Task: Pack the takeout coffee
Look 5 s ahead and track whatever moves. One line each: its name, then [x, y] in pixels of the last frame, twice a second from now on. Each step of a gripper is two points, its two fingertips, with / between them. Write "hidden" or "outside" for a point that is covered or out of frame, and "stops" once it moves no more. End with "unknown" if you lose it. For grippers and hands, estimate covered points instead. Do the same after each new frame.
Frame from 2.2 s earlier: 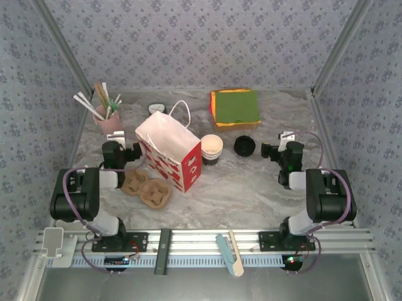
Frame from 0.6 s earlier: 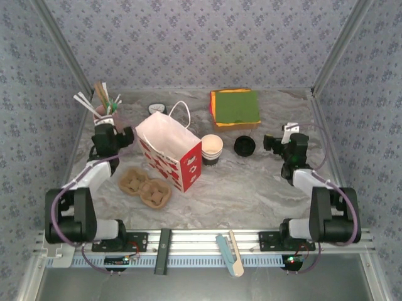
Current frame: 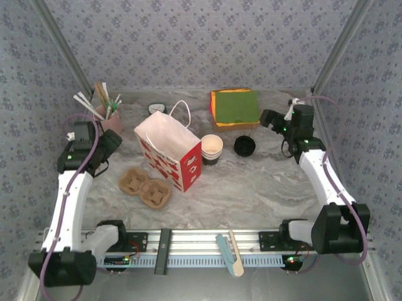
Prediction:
red and white paper bag: [170, 149] [170, 149] [170, 149] [171, 148] [170, 140] [168, 128] [162, 117] [155, 115] [151, 118] [148, 122] [139, 130]
robot's left gripper: [100, 155]/[114, 139] [124, 156]/[140, 142] [141, 152]/[157, 140] [146, 148]/[156, 140] [146, 139]/[146, 139] [143, 118]/[143, 118] [141, 100]/[141, 100] [135, 99]/[135, 99] [128, 102]/[132, 100] [124, 105]/[136, 99] [122, 119]/[131, 114]
robot's right gripper: [265, 114]/[285, 121] [248, 119]/[269, 124] [247, 119]/[268, 123] [245, 122]/[267, 126] [245, 122]/[267, 126] [242, 122]/[263, 125] [239, 120]/[261, 123] [237, 120]/[260, 122] [236, 120]/[259, 123] [232, 123]/[254, 125] [223, 127]/[246, 127]

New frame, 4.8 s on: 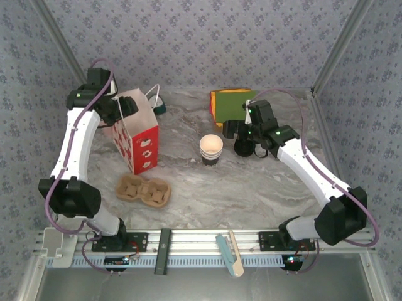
red and white paper bag: [136, 131] [142, 129] [163, 106] [175, 103] [174, 108] stops
robot's left gripper: [119, 118]/[133, 111] [126, 116]/[126, 116] [146, 95]/[147, 95] [161, 89]/[161, 89] [158, 95]/[165, 92] [154, 99]/[161, 95] [154, 94]/[161, 89] [150, 94]/[156, 89] [144, 95]/[150, 88] [128, 100]/[139, 90] [132, 144]/[151, 134]

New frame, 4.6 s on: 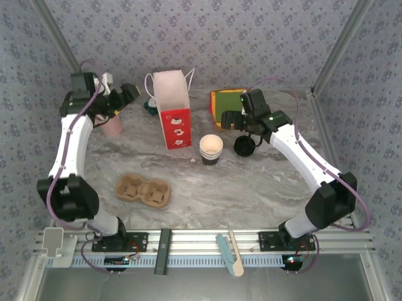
single paper coffee cup: [212, 147] [212, 147] [212, 147] [211, 146] [211, 146] [210, 145] [210, 142] [209, 141] stops
stack of paper cups: [211, 152] [211, 152] [211, 152] [211, 151] [211, 151] [210, 150] [210, 148] [209, 146] stops
robot's left gripper: [124, 106]/[138, 94] [135, 153]/[155, 143] [152, 160]/[172, 153] [153, 155]/[173, 149] [153, 154]/[173, 147] [153, 154]/[174, 148] [153, 154]/[174, 147] [154, 153]/[175, 147] [170, 153]/[188, 146] [184, 153]/[192, 143] [191, 151]/[196, 140]
robot's right gripper: [227, 120]/[250, 122] [224, 123]/[244, 125] [219, 139]/[226, 139] [219, 142]/[225, 142] [220, 142]/[222, 142] [221, 142]/[221, 142] [221, 138]/[221, 138] stops

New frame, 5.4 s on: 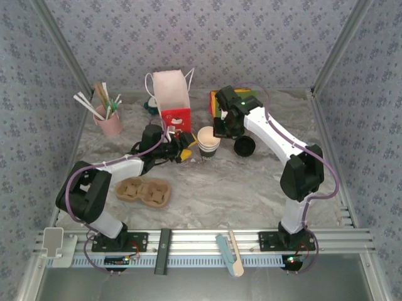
single paper coffee cup: [209, 139] [208, 139] [208, 138] [210, 136] [215, 132] [220, 137] [221, 158] [221, 172] stops
robot's left gripper: [191, 152]/[197, 141] [192, 153]/[198, 142] [191, 156]/[197, 145] [186, 154]/[194, 143] [182, 154]/[191, 143] [178, 147]/[189, 138] [170, 148]/[184, 138] [166, 149]/[180, 140] [166, 149]/[180, 139] [171, 154]/[189, 146] [179, 155]/[199, 150]
robot's right gripper: [220, 136]/[220, 136] [219, 136]/[219, 136] [219, 137]/[219, 137] [221, 135]/[221, 135] [225, 128]/[225, 128] [239, 134]/[239, 134] [239, 163]/[239, 163] [232, 170]/[232, 170] [228, 171]/[233, 171] [231, 161]/[242, 162] [241, 147]/[247, 147]

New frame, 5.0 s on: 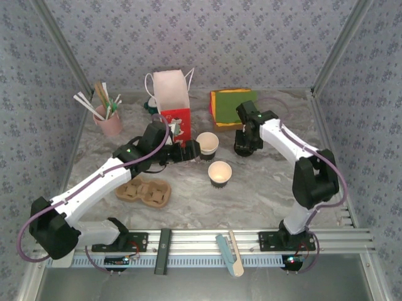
black cup lid: [245, 145] [245, 145] [245, 145] [246, 144] [247, 139] [247, 127] [234, 108] [214, 95] [197, 90] [186, 88] [185, 88]
robot's left gripper: [179, 155]/[198, 150] [176, 152]/[196, 148] [175, 151]/[195, 147] [175, 151]/[195, 147] [175, 151]/[195, 147] [181, 140]/[199, 135] [191, 126]/[203, 115] [195, 115]/[199, 101] [186, 102]/[182, 86] [187, 100]/[181, 84] [186, 96]/[178, 81]
robot's right gripper: [241, 147]/[247, 147] [235, 142]/[241, 142] [235, 143]/[240, 143] [236, 143]/[237, 143] [238, 137]/[238, 137] [239, 125]/[240, 125] [228, 107]/[228, 107] [214, 92]/[215, 92] [191, 88]/[191, 88] [185, 87]/[185, 87] [185, 88]/[185, 88]

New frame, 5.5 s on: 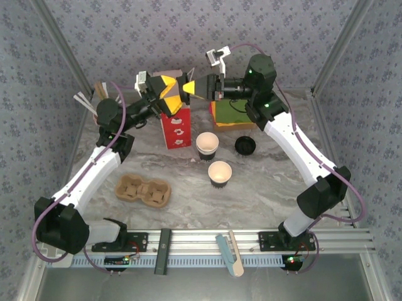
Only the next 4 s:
black cup lid: [184, 88] [183, 88] [184, 90] [184, 91] [187, 98] [197, 121] [207, 150] [216, 165] [219, 167]
robot's left gripper: [183, 96]/[175, 81] [184, 97]/[176, 83] [186, 99]/[179, 85] [185, 98]/[180, 87] [184, 105]/[183, 94] [189, 125]/[198, 118] [196, 154]/[210, 153] [209, 163]/[224, 167] [210, 165]/[224, 171]
robot's right gripper: [185, 88]/[185, 88] [183, 88]/[183, 88] [184, 90]/[184, 90] [183, 90]/[184, 91] [194, 89]/[196, 93] [220, 96]/[229, 104] [231, 125]/[245, 132] [236, 148]/[253, 155] [242, 153]/[261, 161]

